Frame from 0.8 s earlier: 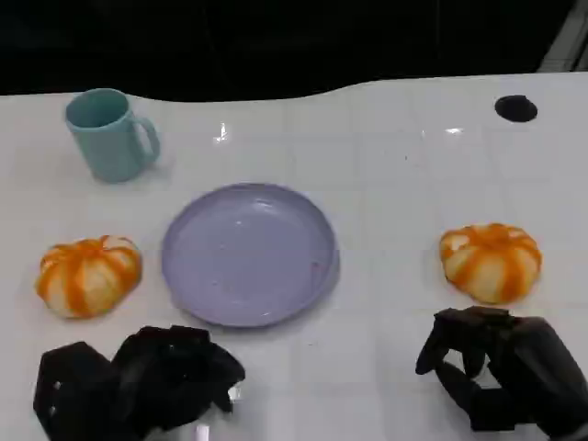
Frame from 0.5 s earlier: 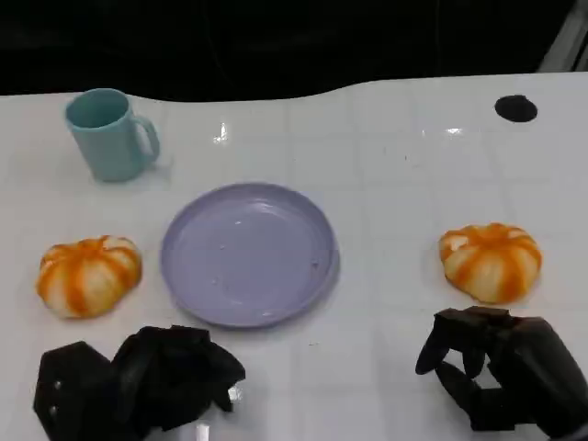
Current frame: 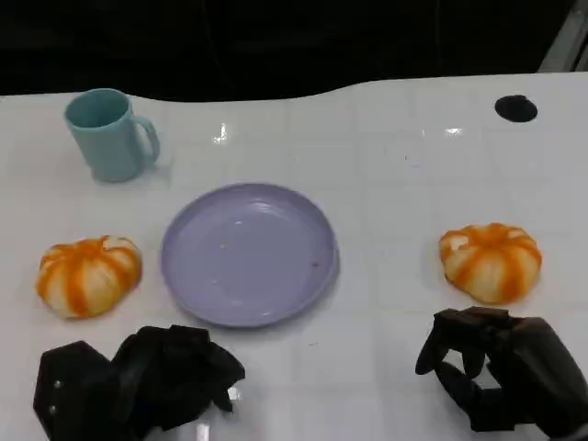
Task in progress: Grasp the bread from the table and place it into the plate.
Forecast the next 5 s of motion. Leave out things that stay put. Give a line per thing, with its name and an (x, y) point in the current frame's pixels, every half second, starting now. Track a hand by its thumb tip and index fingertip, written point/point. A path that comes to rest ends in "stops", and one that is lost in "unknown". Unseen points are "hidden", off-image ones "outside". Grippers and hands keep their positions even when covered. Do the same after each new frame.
orange-striped bread roll: (491, 263) (491, 263) (491, 263) (491, 263) (491, 263) (491, 263) (490, 262) (493, 258) (473, 236) (390, 229) (326, 222)
right robot hand: (436, 366)/(419, 371) (434, 358)/(413, 361) (440, 320)/(417, 258) (457, 306)/(433, 219) (471, 299)/(443, 198) (481, 302)/(450, 209) (485, 300)/(457, 227) (482, 295)/(462, 247) (463, 275)/(447, 230) (387, 274)/(367, 230) (325, 265)/(304, 221)

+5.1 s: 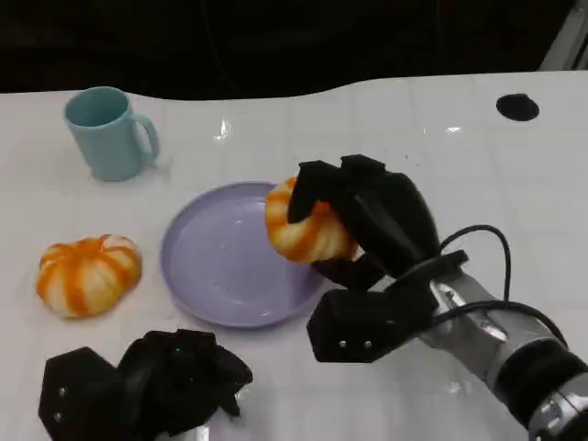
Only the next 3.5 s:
orange-striped bread roll: (313, 220) (270, 243) (258, 261) stops
left robot hand: (238, 415)/(251, 378) (240, 416)/(254, 379) (242, 418)/(256, 380) (244, 421)/(258, 385) (247, 424)/(261, 390) (245, 425)/(259, 392) (238, 425)/(252, 390) (231, 424)/(247, 389)
right robot hand: (312, 264)/(291, 220) (277, 281)/(244, 224) (260, 275)/(232, 183) (311, 299)/(284, 215) (361, 324)/(335, 247) (401, 346)/(376, 288) (424, 362)/(401, 342) (443, 375)/(422, 386)

